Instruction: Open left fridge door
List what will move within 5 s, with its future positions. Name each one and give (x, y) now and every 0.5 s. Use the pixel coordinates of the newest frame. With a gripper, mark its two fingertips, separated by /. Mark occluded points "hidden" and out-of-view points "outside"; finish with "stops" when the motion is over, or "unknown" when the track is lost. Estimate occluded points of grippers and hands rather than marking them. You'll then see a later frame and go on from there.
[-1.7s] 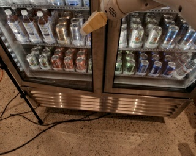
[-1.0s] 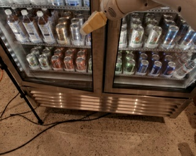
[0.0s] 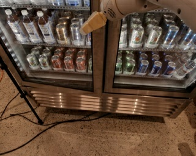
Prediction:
steel-framed glass fridge door: (53, 46) (53, 46) (53, 46) (53, 46) (52, 47) (52, 47) (51, 48) stops
robot gripper with yellow fingers: (81, 32)/(101, 4) (81, 32)/(101, 4) (81, 32)/(101, 5) (84, 25)/(97, 8) (86, 20)/(94, 11) (86, 18)/(91, 12) (84, 17)/(89, 11) (83, 17)/(88, 11) stops

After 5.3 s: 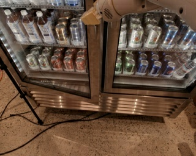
robot gripper with yellow fingers: (81, 18)/(87, 12) (81, 18)/(87, 13) (81, 19)/(86, 13) (80, 19)/(85, 13) (80, 19)/(85, 13) (78, 22)/(87, 11) (75, 32)/(93, 8) (74, 38)/(96, 6) stops

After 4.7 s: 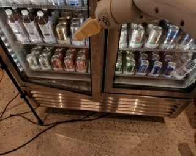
robot gripper with yellow fingers: (73, 38)/(97, 7) (73, 38)/(97, 7) (72, 37)/(97, 7) (71, 37)/(98, 6) (71, 36)/(98, 5) (72, 33)/(99, 4) (73, 32)/(99, 4) (73, 32)/(99, 4) (73, 33)/(99, 4) (72, 33)/(99, 4) (66, 32)/(97, 3)

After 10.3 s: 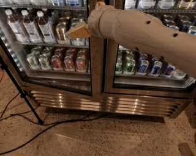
robot gripper with yellow fingers: (67, 34)/(98, 5) (66, 32)/(97, 4) (70, 27)/(94, 5) (76, 20)/(90, 6) (82, 12)/(87, 7) (81, 13)/(86, 8) (81, 13)/(86, 8) (80, 14)/(86, 9) stops

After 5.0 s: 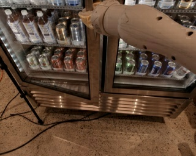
robot gripper with yellow fingers: (80, 14)/(85, 9) (78, 17)/(87, 8) (72, 25)/(94, 5) (68, 33)/(97, 4) (68, 32)/(97, 4) (68, 33)/(97, 4) (69, 33)/(98, 4) (69, 34)/(97, 4) (71, 35)/(98, 3) stops

